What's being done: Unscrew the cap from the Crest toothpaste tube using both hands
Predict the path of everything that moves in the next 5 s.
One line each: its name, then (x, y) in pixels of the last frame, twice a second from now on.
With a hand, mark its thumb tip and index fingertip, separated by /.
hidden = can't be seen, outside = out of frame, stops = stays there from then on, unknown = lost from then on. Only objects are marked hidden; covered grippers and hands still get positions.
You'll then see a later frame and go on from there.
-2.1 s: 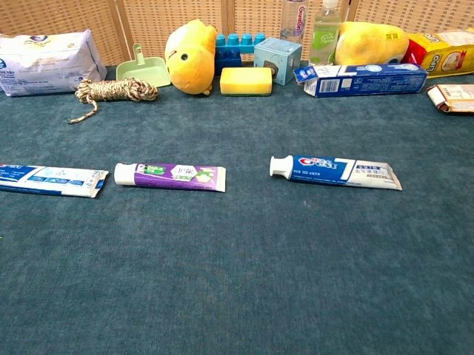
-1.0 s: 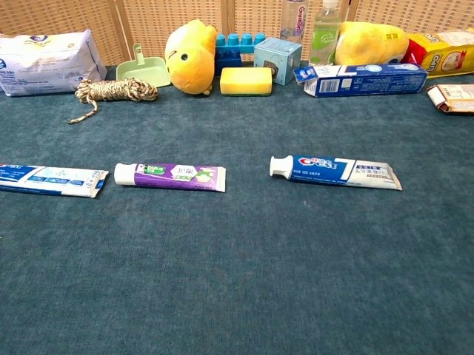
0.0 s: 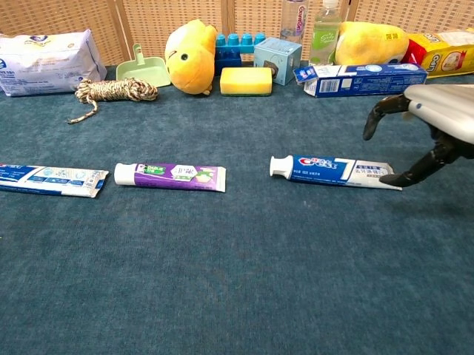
blue and silver Crest toothpaste tube: (335, 172) (335, 172) (335, 172) (335, 173) (331, 172) (330, 168) (340, 164) (347, 154) (364, 143) (366, 145) (363, 150)
left robot hand: outside outside outside outside outside outside outside outside outside (82, 146)/(129, 87) (142, 146)/(184, 96)
right robot hand: (381, 179)/(367, 139) (355, 190)/(341, 150) (353, 185)/(340, 151) (353, 188)/(341, 156) (344, 188)/(335, 157) (335, 183)/(332, 153) (338, 180)/(340, 146) (341, 171)/(349, 135) (358, 160)/(364, 120) (360, 165)/(365, 120) (357, 171)/(362, 122)

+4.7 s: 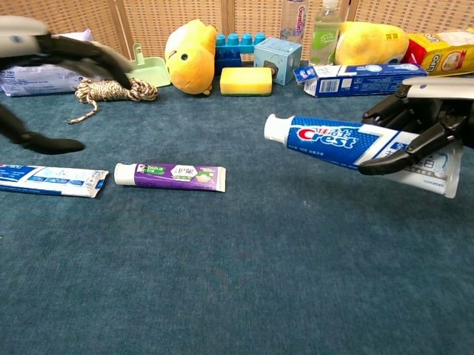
blue and silver Crest toothpaste tube: (364, 149) (362, 151) (356, 154) (353, 158) (358, 155) (364, 152) (370, 147) (374, 149) (375, 148) (378, 146) (382, 141)
left robot hand: (82, 146)/(129, 87) (182, 146)/(221, 101) (229, 147)/(261, 109) (253, 141)/(280, 113) (260, 139)/(281, 112) (266, 136)/(283, 109) (272, 134)/(286, 105) (275, 136)/(292, 106) (275, 133)/(290, 105) (278, 129)/(287, 104) (275, 124)/(284, 99)
right robot hand: (359, 169)/(364, 122) (356, 172)/(361, 122) (354, 176)/(355, 121) (351, 181)/(351, 127) (357, 177)/(358, 125) (363, 173)/(365, 122) (369, 170)/(372, 117) (372, 172)/(375, 120) (374, 171)/(376, 119) (375, 169)/(378, 118) (378, 163)/(383, 115)

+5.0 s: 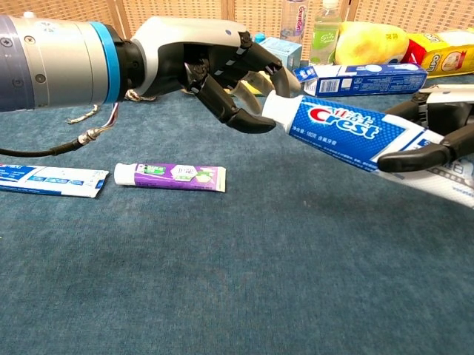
blue and silver Crest toothpaste tube: (382, 141) (379, 138) (377, 136) (374, 132) (372, 130) (374, 133) (390, 130) (403, 136) (397, 166) (396, 172) (396, 172)
left robot hand: (275, 124)/(284, 99) (273, 121)/(282, 95) (265, 116)/(273, 93) (259, 114)/(263, 96) (247, 95)/(248, 82) (171, 60)/(183, 40) outside outside outside outside outside
right robot hand: (378, 163)/(383, 115) (378, 158)/(387, 112) (378, 155)/(389, 113) (377, 150)/(389, 111) (372, 148)/(386, 109) (370, 151)/(385, 111) (384, 145)/(399, 107) (397, 148)/(409, 116) (422, 131)/(418, 103) outside outside

